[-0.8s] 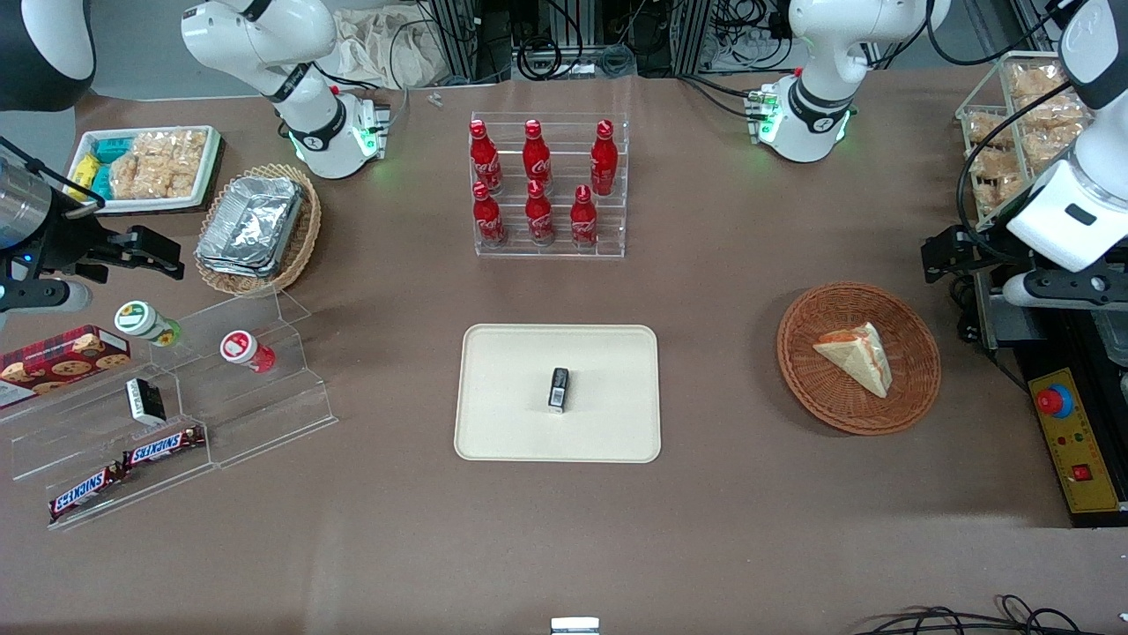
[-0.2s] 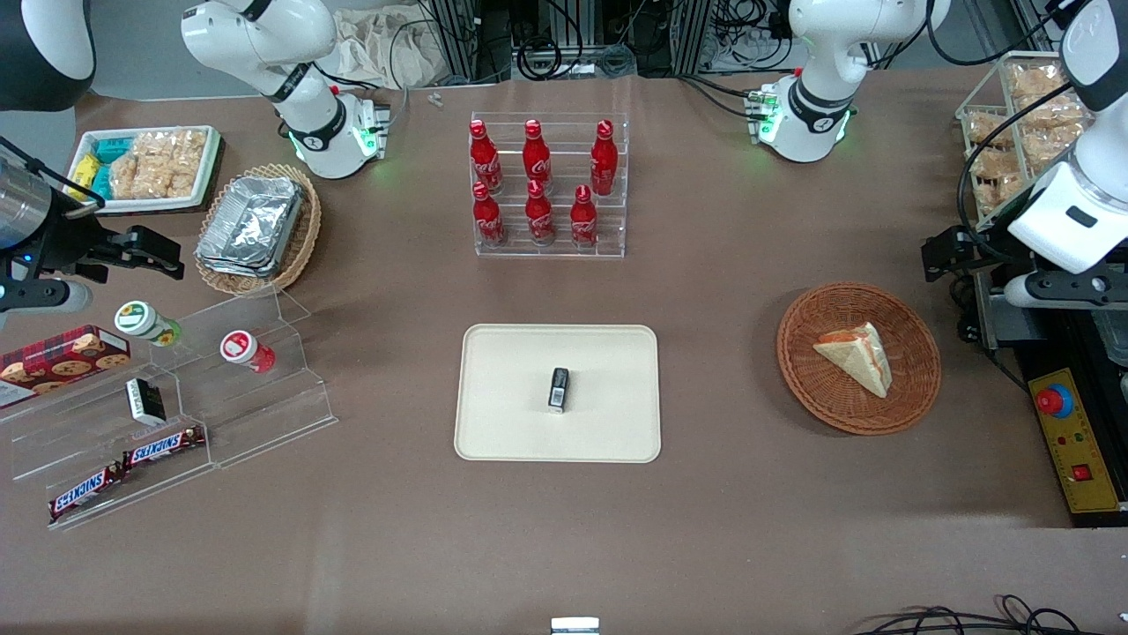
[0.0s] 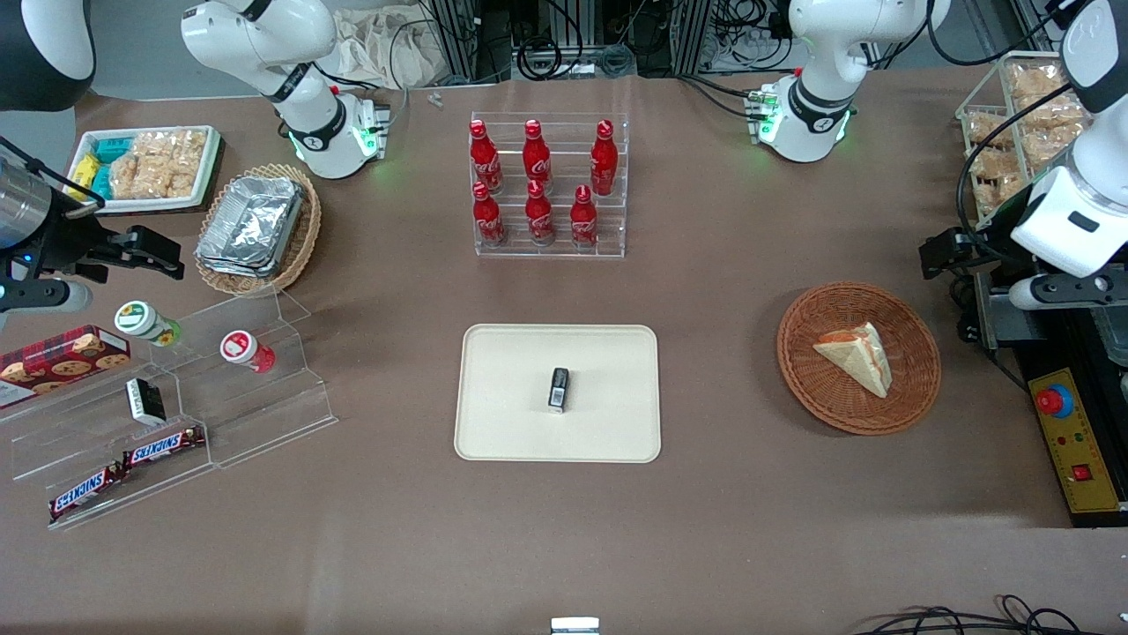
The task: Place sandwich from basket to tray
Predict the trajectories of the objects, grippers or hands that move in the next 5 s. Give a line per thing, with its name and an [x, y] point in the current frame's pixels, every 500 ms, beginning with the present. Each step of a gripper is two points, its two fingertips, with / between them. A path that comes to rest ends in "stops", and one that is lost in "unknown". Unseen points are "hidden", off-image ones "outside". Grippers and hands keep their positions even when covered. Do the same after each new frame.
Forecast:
triangular sandwich: [858, 356] [858, 356] [858, 356] [861, 356] [863, 355] [873, 346] [878, 310] [759, 313] [668, 352] [653, 366] [639, 380]
gripper: [928, 283]/[998, 278] [928, 303]/[986, 276] [902, 347]/[943, 312] [869, 368]/[897, 331] [851, 368]/[876, 334] [875, 358]/[885, 343] [894, 308]/[904, 302] [745, 305]/[756, 304] [660, 343]/[671, 344] [647, 374]/[656, 375] [630, 380]/[658, 383]

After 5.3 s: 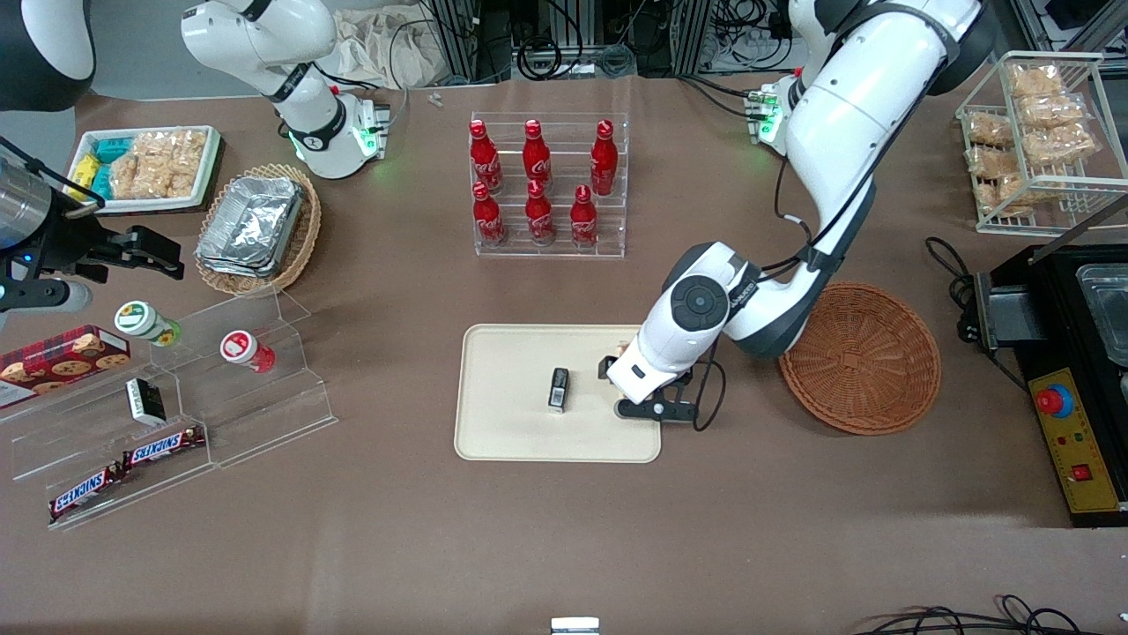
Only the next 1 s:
gripper: [612, 387]/[659, 390] [695, 392]/[752, 387] [847, 313]/[914, 311]

